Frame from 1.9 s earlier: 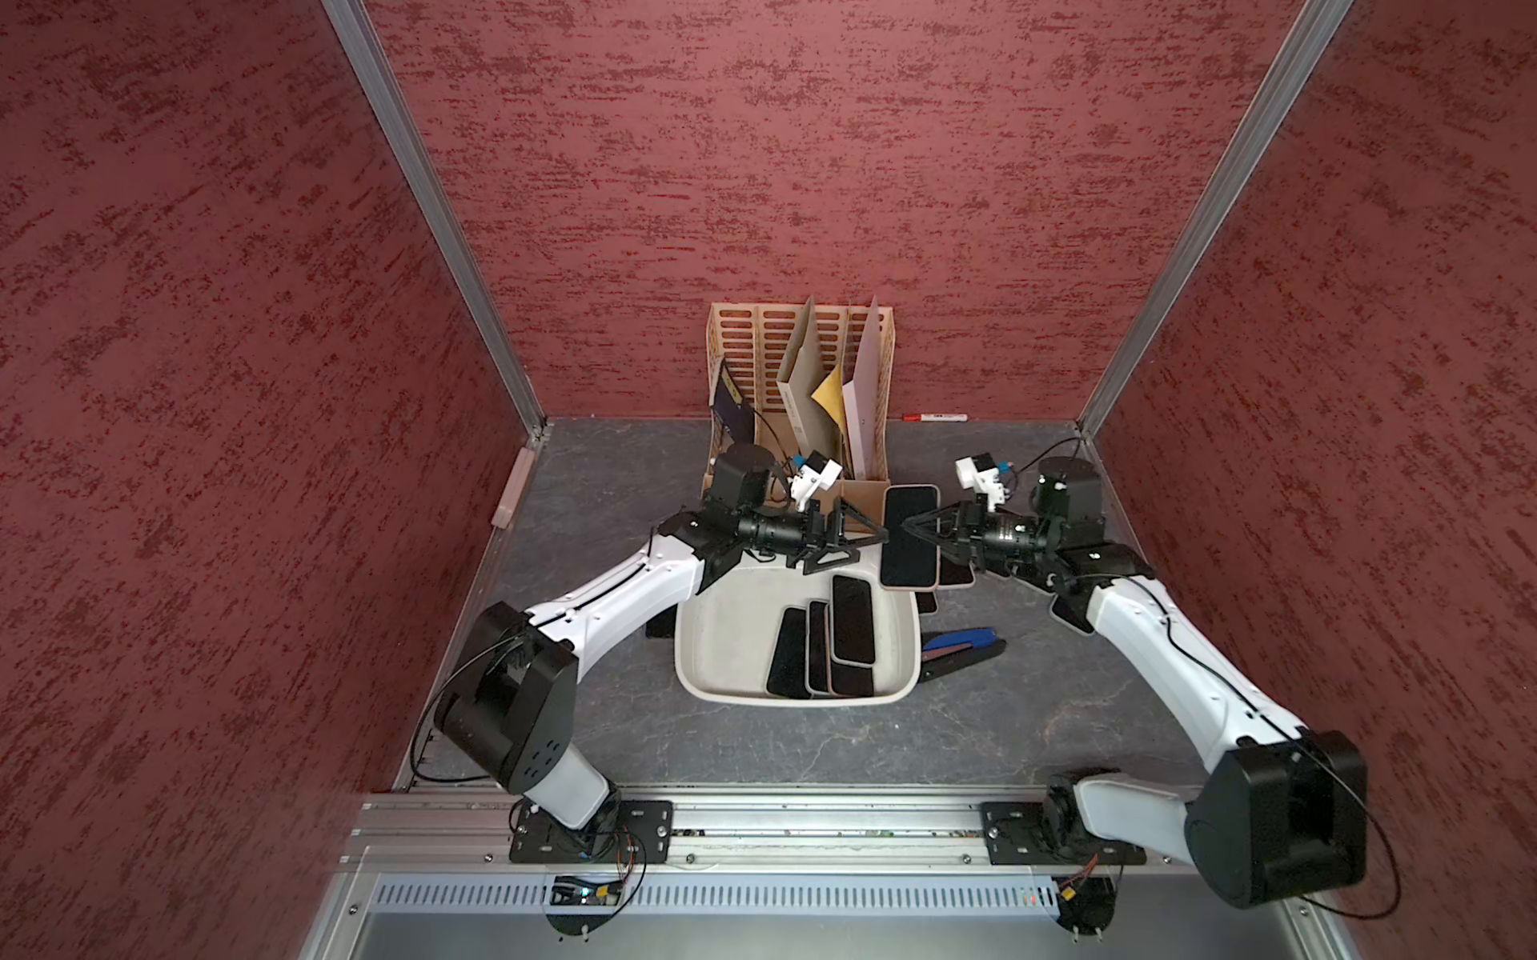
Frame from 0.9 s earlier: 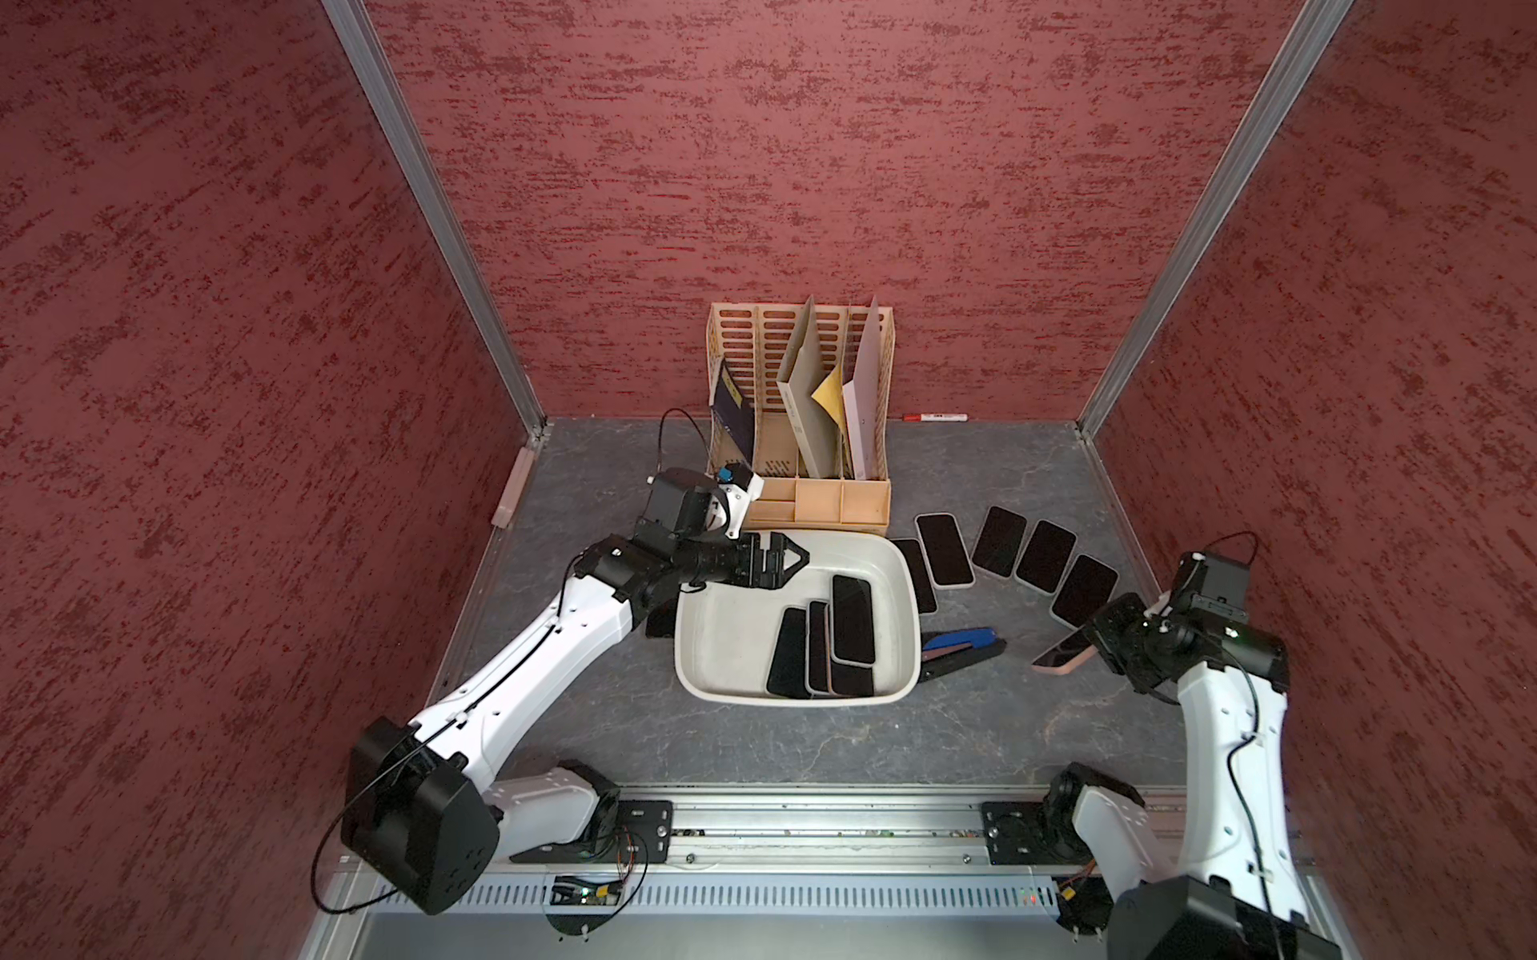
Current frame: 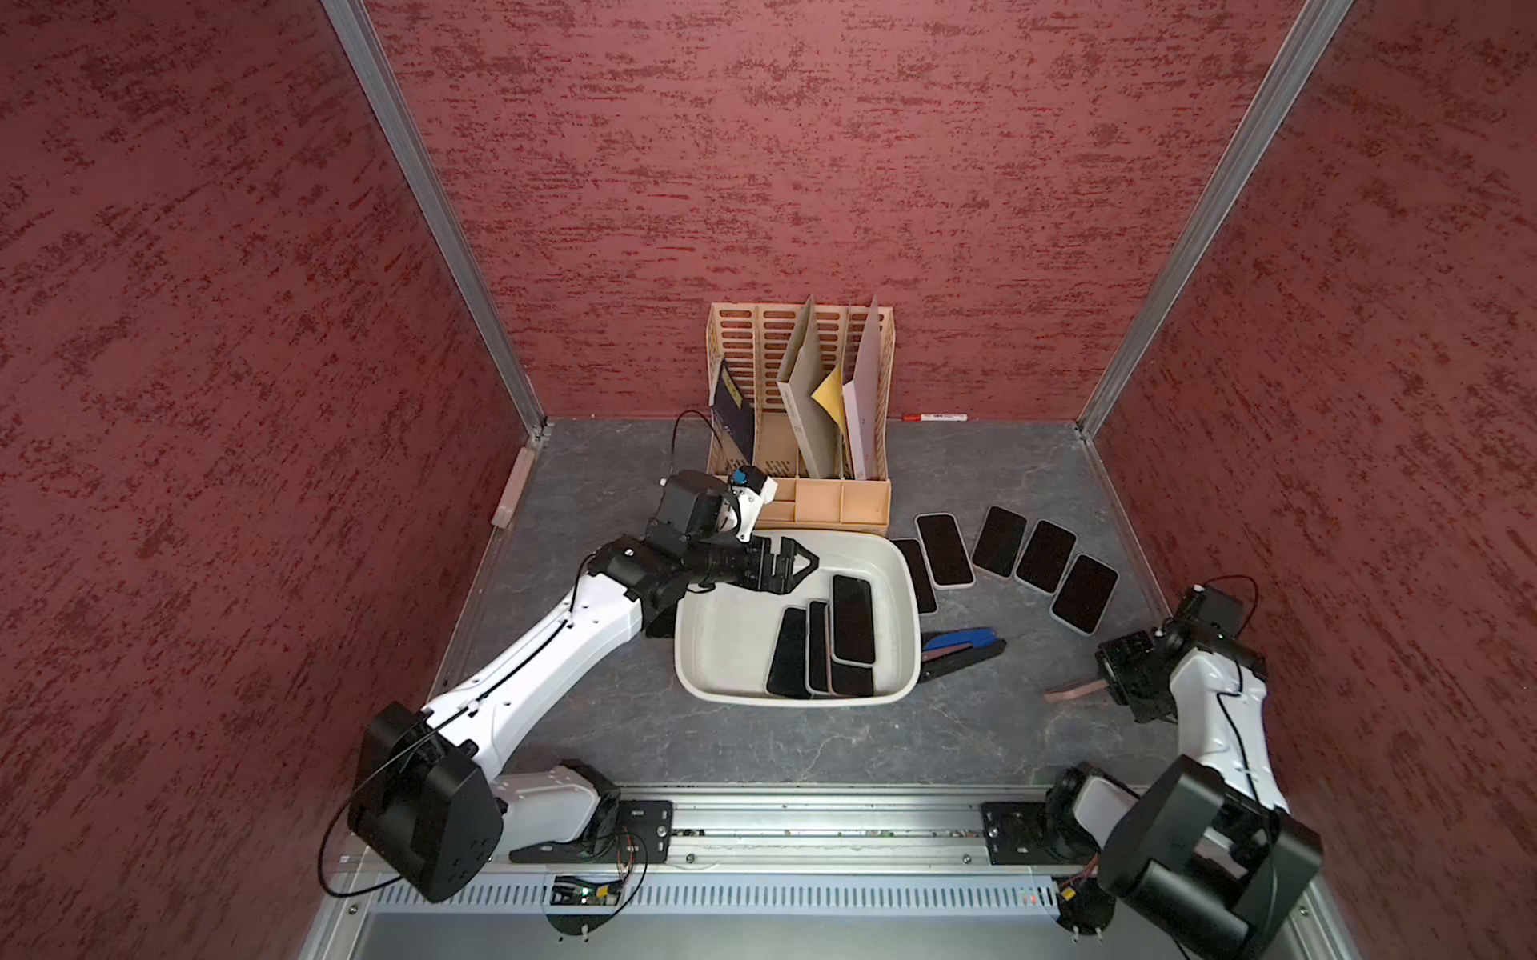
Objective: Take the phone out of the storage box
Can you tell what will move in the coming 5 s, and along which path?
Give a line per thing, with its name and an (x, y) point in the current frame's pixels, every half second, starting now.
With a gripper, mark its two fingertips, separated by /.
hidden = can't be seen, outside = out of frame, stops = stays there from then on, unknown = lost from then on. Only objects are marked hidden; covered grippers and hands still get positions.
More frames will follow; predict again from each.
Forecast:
robot's left gripper: (769, 553)/(817, 563) (775, 537)/(822, 544) (785, 538)/(831, 539) (796, 551)/(840, 544) (803, 548)/(847, 542) (807, 553)/(853, 546) (807, 568)/(856, 566) (819, 600)/(859, 594) (818, 585)/(852, 578) (830, 583)/(857, 577) (844, 581)/(858, 578)
robot's right gripper: (1103, 675)/(1107, 682) (1113, 679)/(1116, 686) (1115, 675)/(1117, 683) (1114, 673)/(1117, 680) (1113, 653)/(1115, 660) (1110, 638)/(1126, 695) (1109, 639)/(1130, 704) (1053, 511)/(1080, 563) (1034, 494)/(1059, 542) (1014, 497)/(1038, 545) (1007, 498)/(1031, 545)

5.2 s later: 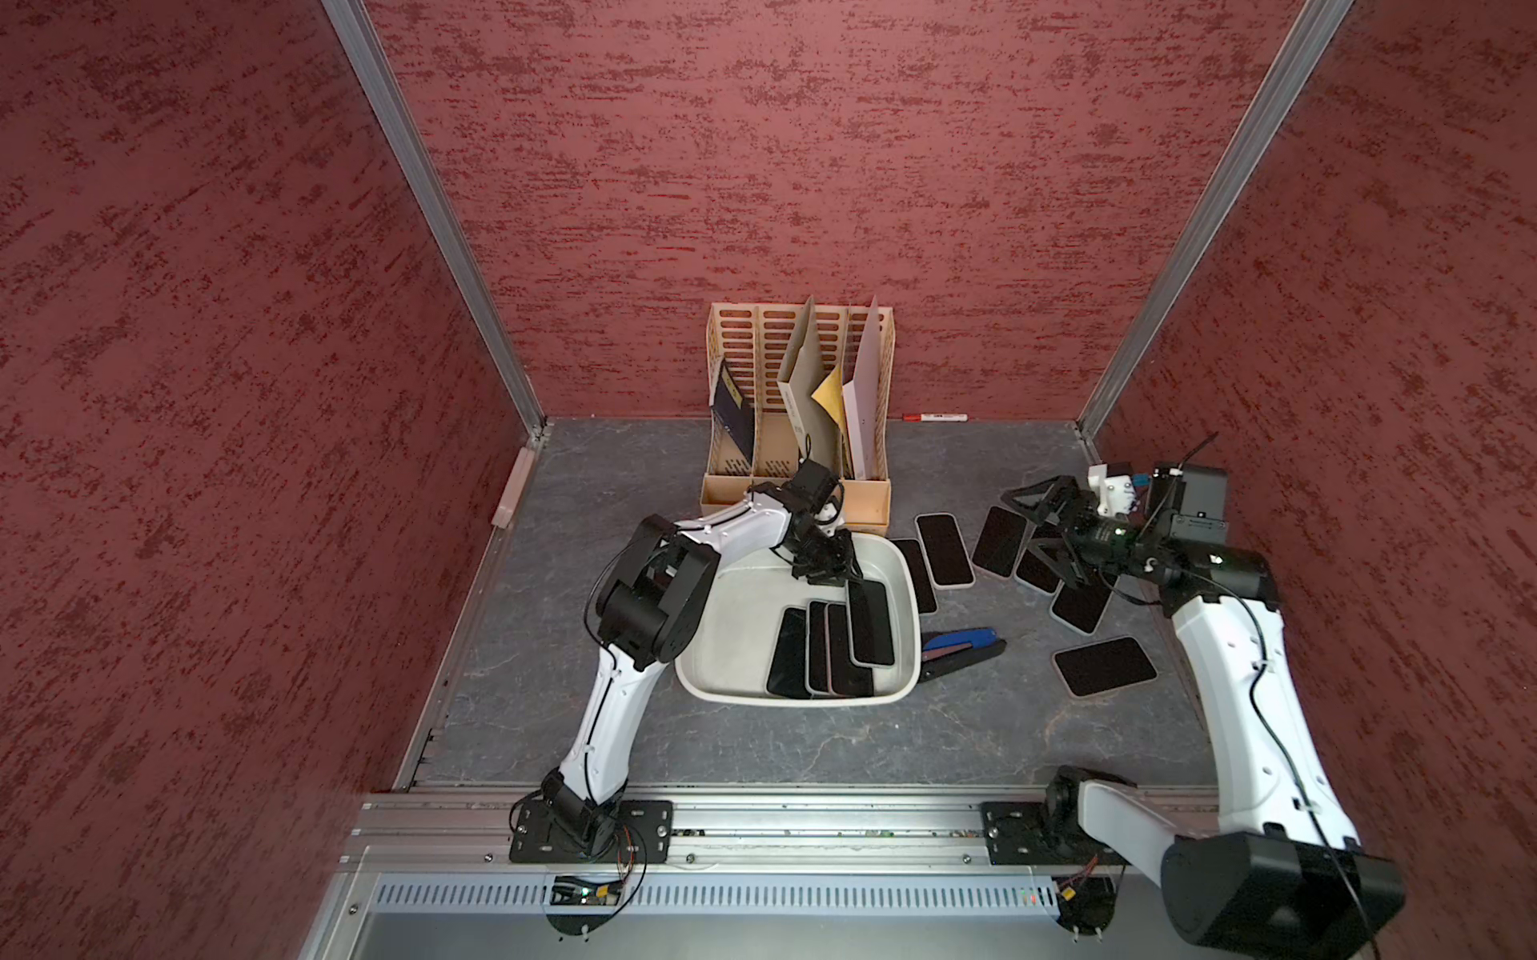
black phone with pale edge: (869, 622) (869, 624) (881, 643) (879, 660) (889, 675) (870, 671) (831, 625) (853, 590) (872, 580) (910, 572) (1009, 653)
black phone with rose edge: (850, 650) (850, 650) (857, 667) (855, 682) (853, 696) stops
black phone with silver edge: (829, 648) (829, 648) (836, 662) (834, 675) (831, 687) stops
plain black phone: (792, 653) (792, 653) (800, 665) (798, 675) (795, 687) stops
white storage box: (797, 619) (797, 619) (807, 631) (807, 644) (805, 656) stops
robot's left gripper: (845, 583)/(863, 579) (853, 585)/(870, 581) (869, 601)/(885, 598) (868, 613)/(887, 611) (876, 633)/(888, 631) (870, 626)/(876, 624) (809, 583)/(815, 580) (833, 539)/(836, 535) (847, 531)/(849, 527) (800, 553)/(828, 522) (732, 614)/(779, 597)
robot's right gripper: (1004, 497)/(1028, 544) (996, 498)/(1020, 544) (989, 501)/(1014, 546) (982, 501)/(1007, 545) (972, 498)/(997, 541) (956, 493)/(983, 533) (907, 548)/(936, 579) (865, 569)/(886, 598) (856, 566)/(859, 579) (901, 555)/(903, 558) (1024, 656)/(1029, 662)

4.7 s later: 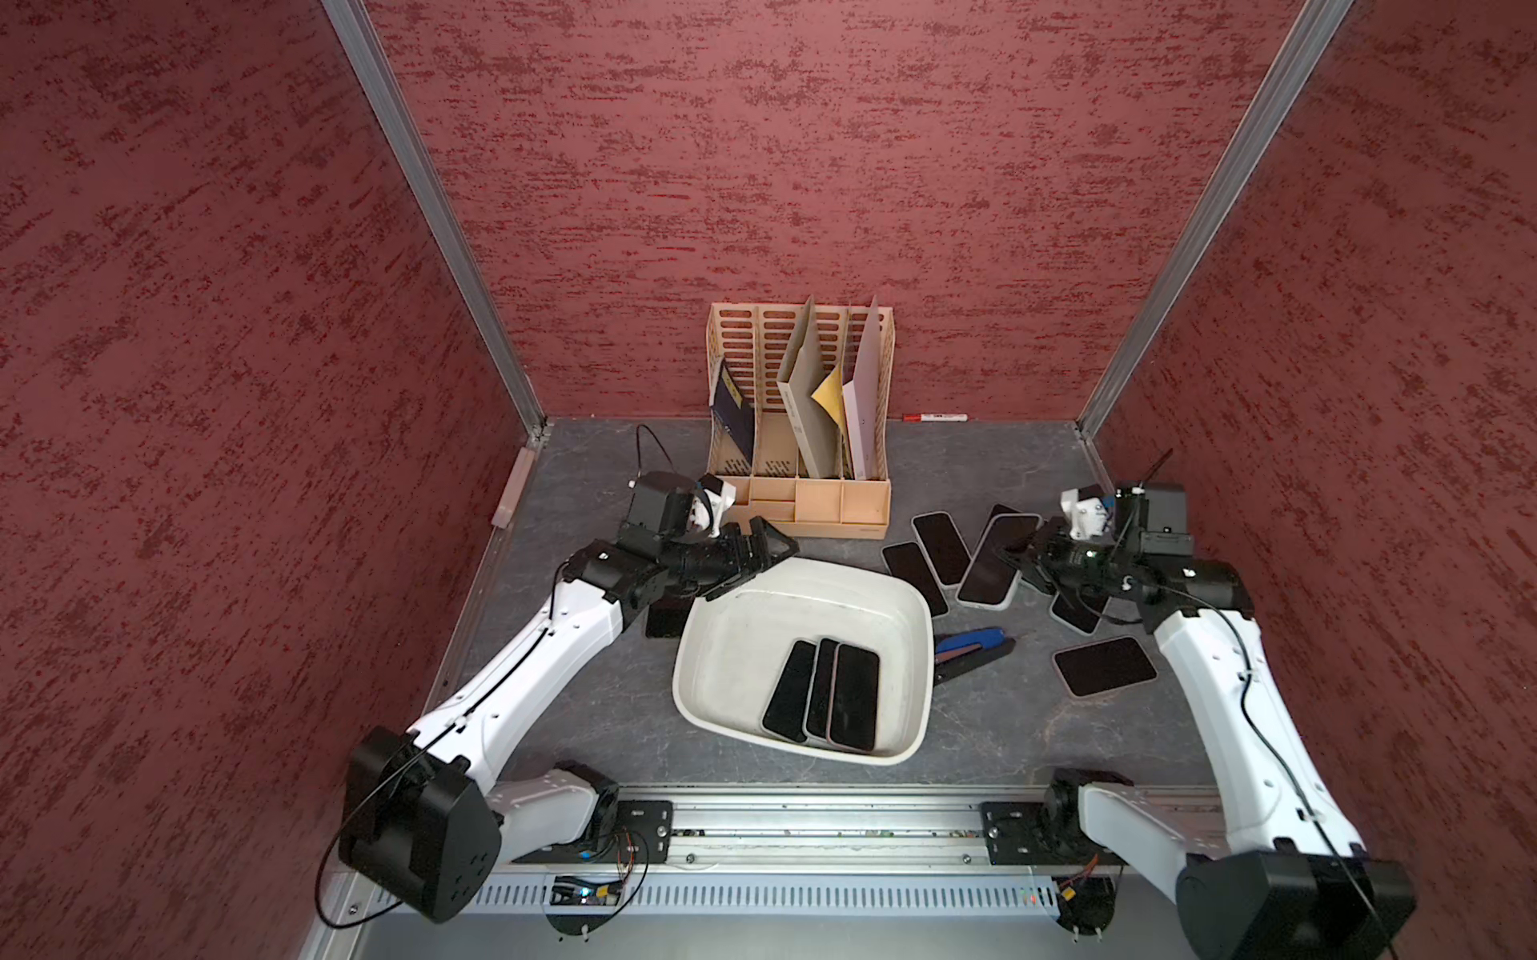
black phone with pale edge: (999, 559) (1016, 715) (1002, 690) (993, 675) stops
robot's left gripper: (755, 572)/(797, 548) (727, 606)/(776, 595) (722, 607)/(769, 605) (726, 616)/(772, 609) (742, 628)/(790, 624) (805, 653)/(850, 652) (826, 685)/(874, 682) (763, 649)/(817, 635) (751, 645)/(809, 635) (744, 628)/(799, 619) (736, 631)/(788, 620)
robot's right gripper: (995, 550)/(998, 554) (1018, 705)/(1023, 711) (1002, 694)/(1006, 701) (991, 653)/(997, 663) (1001, 626)/(1042, 679) (945, 599)/(993, 630) (918, 648)/(962, 667) (888, 667)/(935, 680) (844, 657)/(899, 669) (828, 662)/(884, 673) (822, 659)/(872, 671)

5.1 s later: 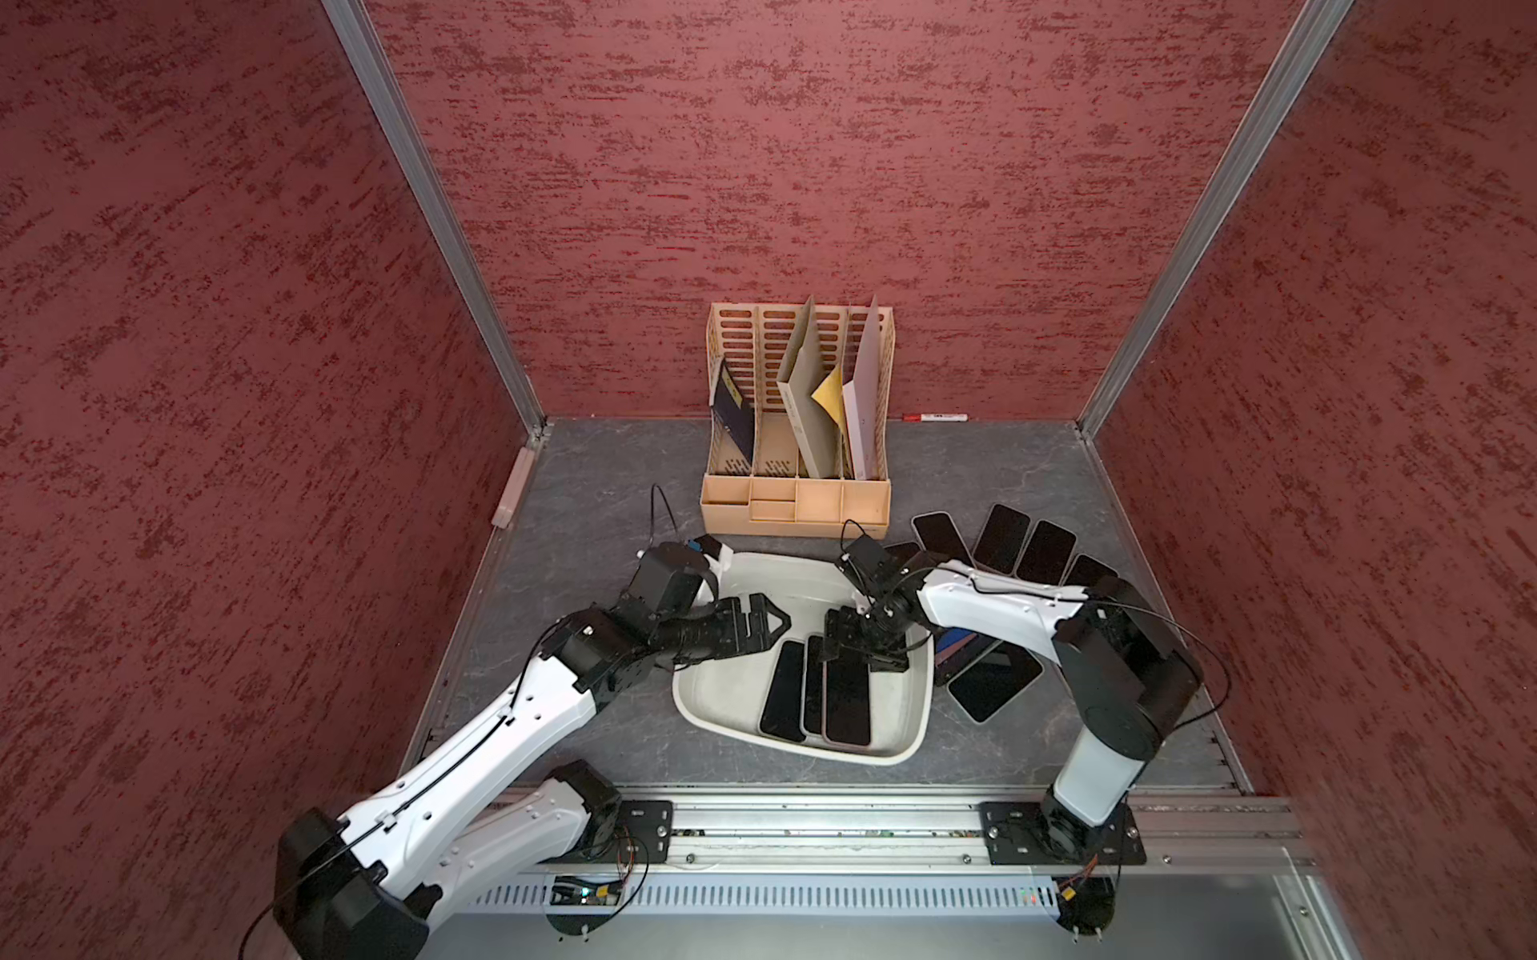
black phone with rose edge: (845, 694) (841, 674) (842, 674) (836, 673) (832, 647) (831, 635) (825, 631) (802, 622) (731, 599) (666, 579) (624, 593)
robot's left gripper: (737, 634)/(789, 623) (735, 638)/(787, 627) (739, 650)/(792, 640) (735, 651)/(789, 641) (764, 659)/(818, 661) (783, 652)/(828, 655) (828, 645)/(833, 645) (807, 636)/(813, 636) (728, 617)/(733, 615) (662, 585)/(668, 582) (621, 604)/(627, 600)
robot's right gripper: (822, 657)/(869, 669) (811, 641)/(861, 646) (810, 666)/(865, 666) (808, 663)/(852, 662) (810, 627)/(854, 630) (806, 616)/(848, 623) (813, 616)/(853, 624) (825, 600)/(873, 611) (827, 605)/(875, 617) (835, 621)/(883, 628) (831, 630)/(879, 635)

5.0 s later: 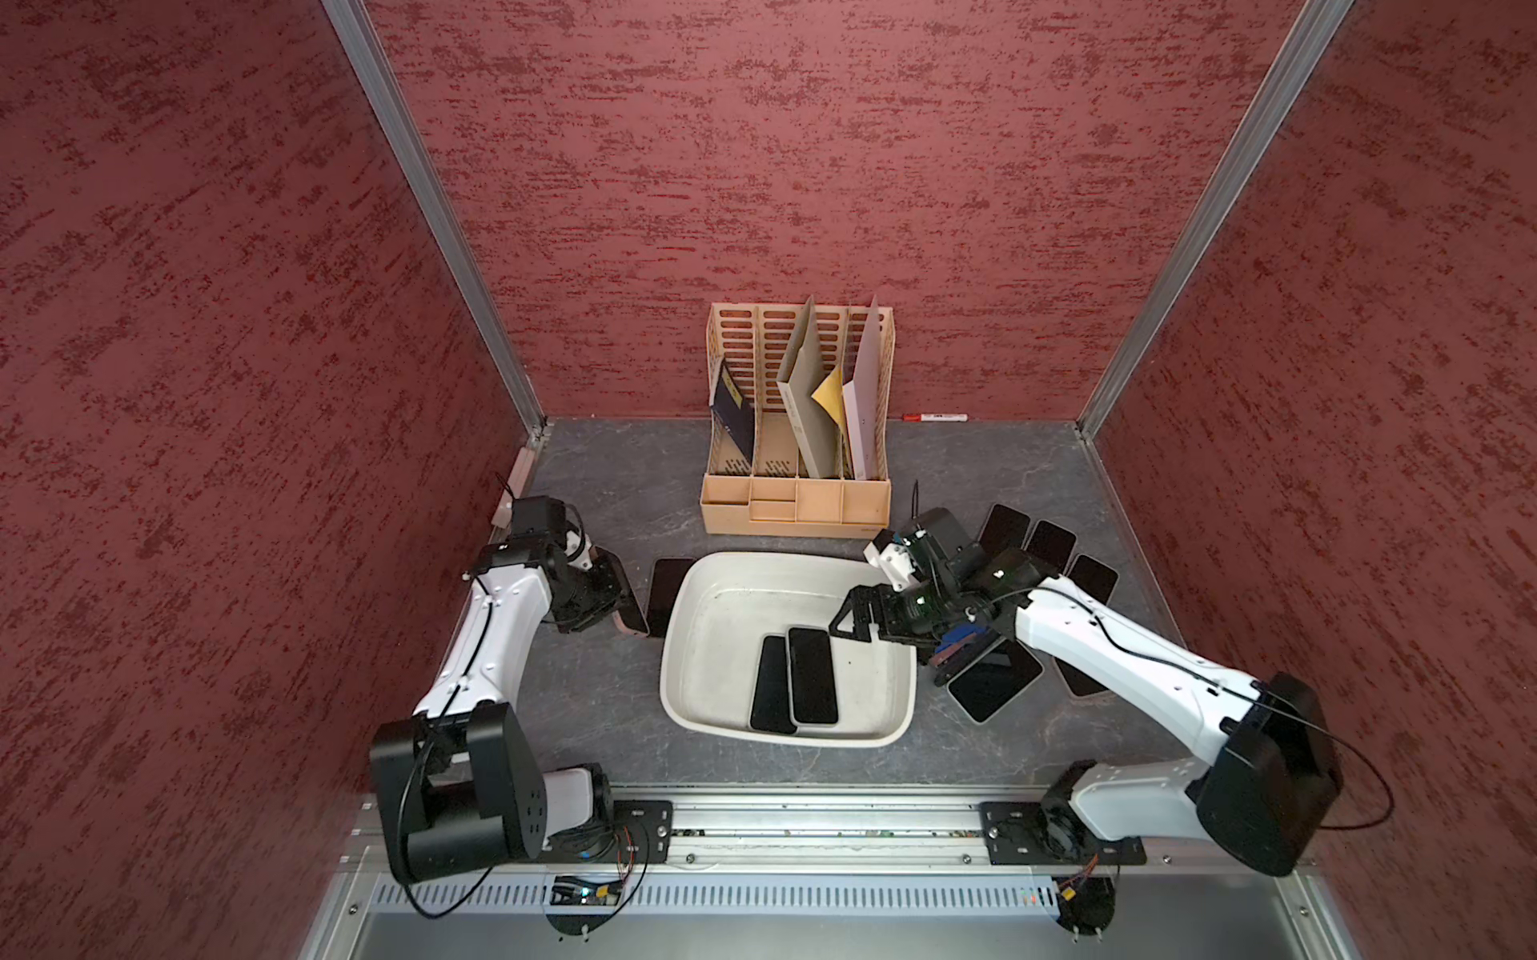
black phone with silver edge: (812, 674) (812, 674) (812, 674) (812, 674) (812, 674) (816, 674) (834, 664) (840, 633) (838, 631) (747, 588) (671, 629)
robot's left gripper: (621, 604)/(627, 600) (611, 601)/(617, 598) (612, 595)/(626, 589) (591, 613)/(625, 597) (579, 593)/(631, 566) (676, 604)/(729, 584) (746, 634)/(801, 631) (805, 650)/(854, 655) (838, 650)/(843, 650) (781, 615)/(788, 613) (643, 674)/(649, 668)
robot's right gripper: (831, 630)/(879, 635) (825, 638)/(873, 645) (815, 661)/(866, 668) (789, 671)/(844, 671) (784, 671)/(839, 669) (788, 671)/(834, 664) (809, 659)/(854, 654) (817, 621)/(861, 626) (824, 617)/(867, 626) (845, 606)/(897, 620) (838, 624)/(886, 639)

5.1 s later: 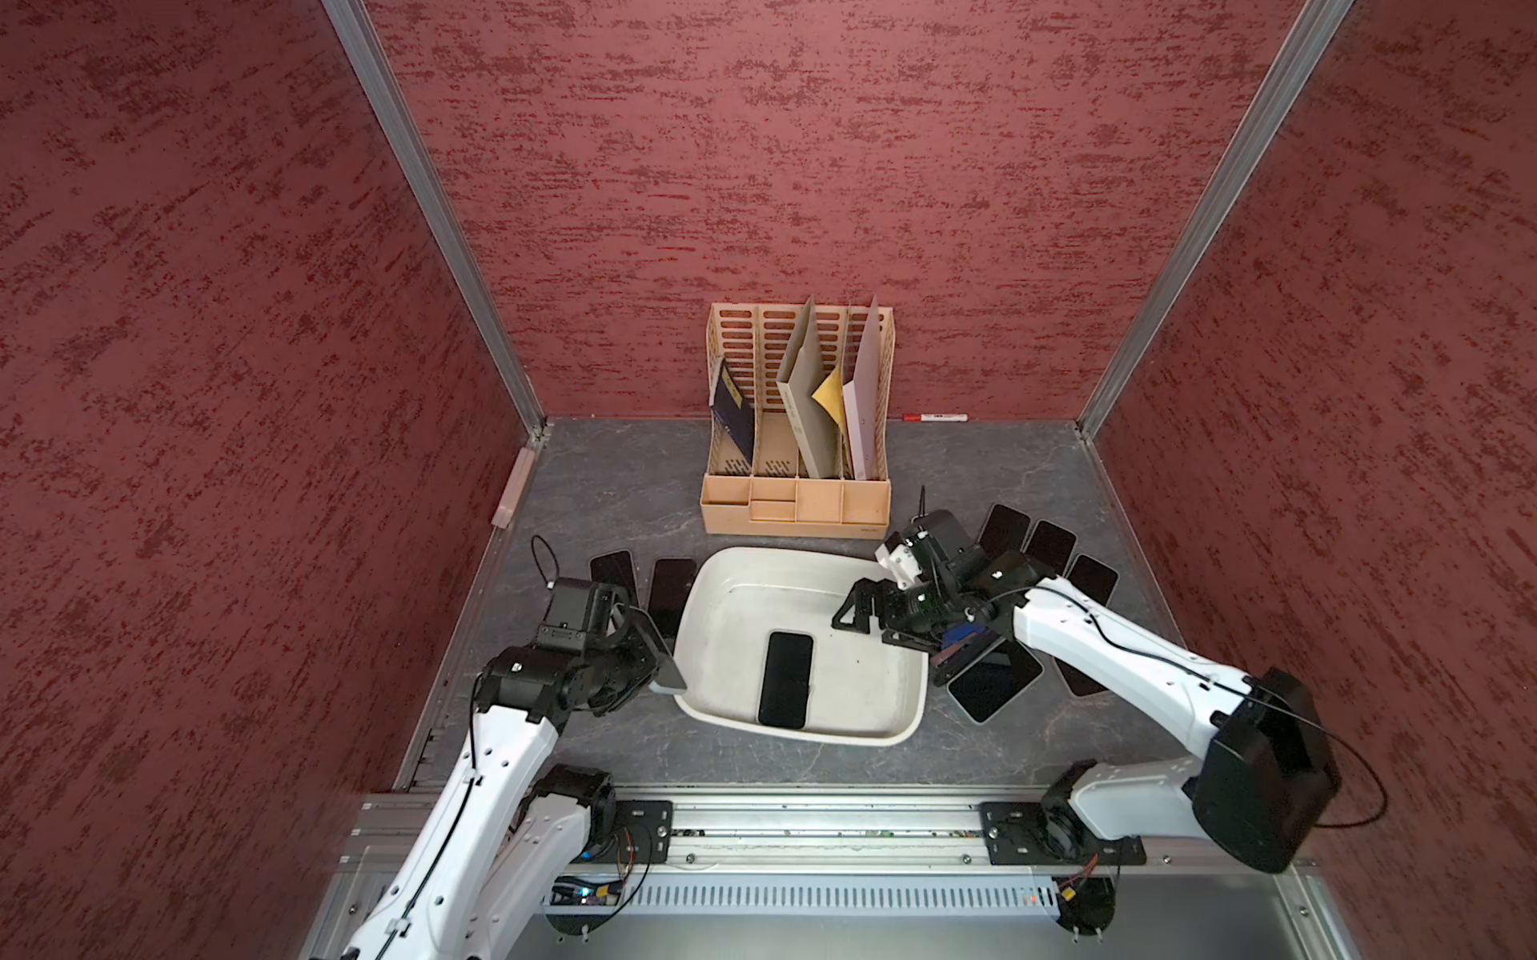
black phone with silver edge: (653, 648) (665, 631) (661, 653) (665, 674) (668, 689) stops
plain black phone: (785, 679) (804, 670) (804, 670) (804, 670) (804, 670) (804, 670) (807, 674) (833, 661) (865, 631) (872, 626) (853, 629)
robot's left gripper: (654, 670)/(661, 664) (670, 648)/(676, 642) (650, 692)/(656, 686) (671, 695)/(676, 688) (651, 731)/(683, 676) (630, 669)/(674, 621) (650, 649)/(704, 620) (753, 648)/(803, 657) (823, 626)/(856, 631) (862, 625)/(865, 625) (842, 634)/(847, 632)
robot's right gripper: (833, 624)/(882, 639) (808, 645)/(863, 649) (796, 645)/(854, 648) (801, 650)/(860, 655) (799, 642)/(858, 654) (788, 645)/(845, 657) (793, 652)/(839, 657) (835, 623)/(882, 629) (849, 596)/(898, 604) (852, 596)/(900, 606) (865, 585)/(924, 598)

